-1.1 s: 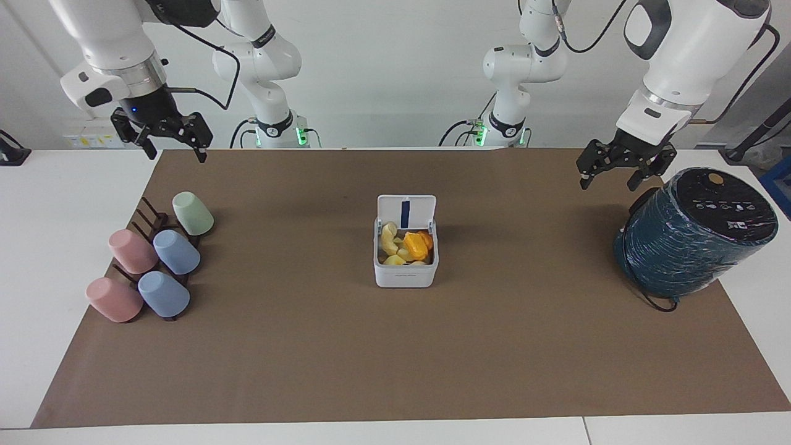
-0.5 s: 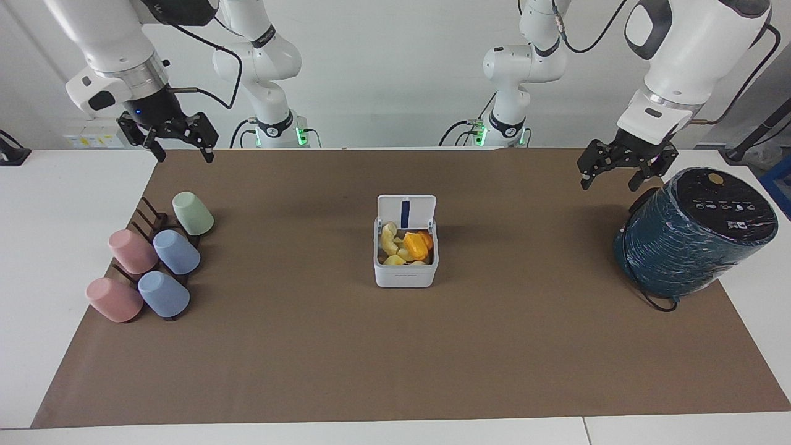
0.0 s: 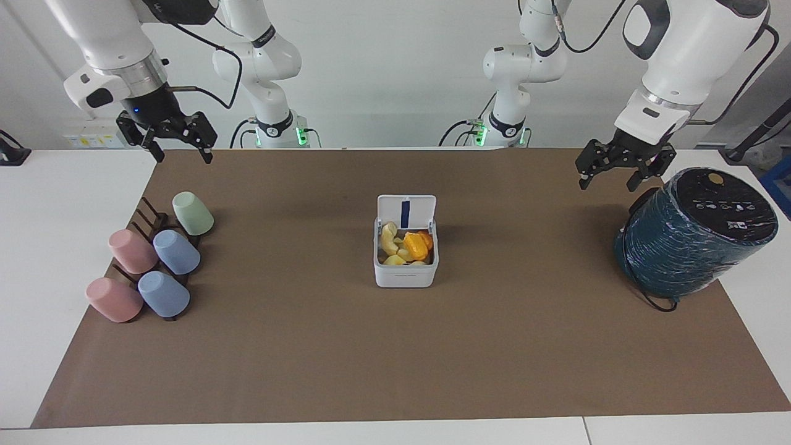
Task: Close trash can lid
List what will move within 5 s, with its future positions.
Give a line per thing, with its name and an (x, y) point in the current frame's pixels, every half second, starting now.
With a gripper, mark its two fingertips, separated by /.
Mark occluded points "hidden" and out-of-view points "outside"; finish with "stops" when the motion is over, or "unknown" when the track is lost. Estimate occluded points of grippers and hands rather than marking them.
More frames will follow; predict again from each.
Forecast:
white trash can lid: (405, 211) (405, 211) (405, 211) (405, 211) (405, 211) (405, 211) (405, 215) (405, 226) (405, 238) stops
robot's left gripper: (587, 185)/(632, 186) (587, 185)/(631, 187) (566, 184)/(611, 187) (488, 182)/(527, 184) (445, 177)/(461, 178) (412, 176)/(419, 177) (399, 201)/(403, 202) (410, 229)/(414, 229) (403, 250)/(407, 250) (402, 253)/(406, 253) (400, 256)/(404, 256)

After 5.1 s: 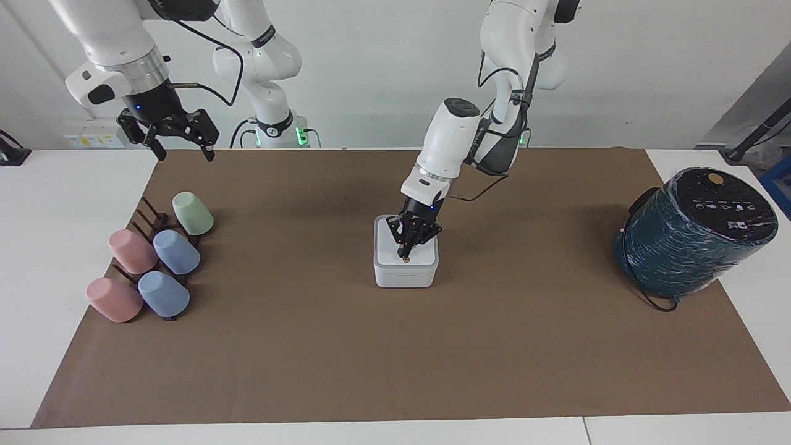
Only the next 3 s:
robot's left gripper: (400, 256)/(404, 256) (401, 252)/(406, 252) (465, 228)/(470, 228) (579, 187)/(589, 187) (586, 173)/(628, 173) stops

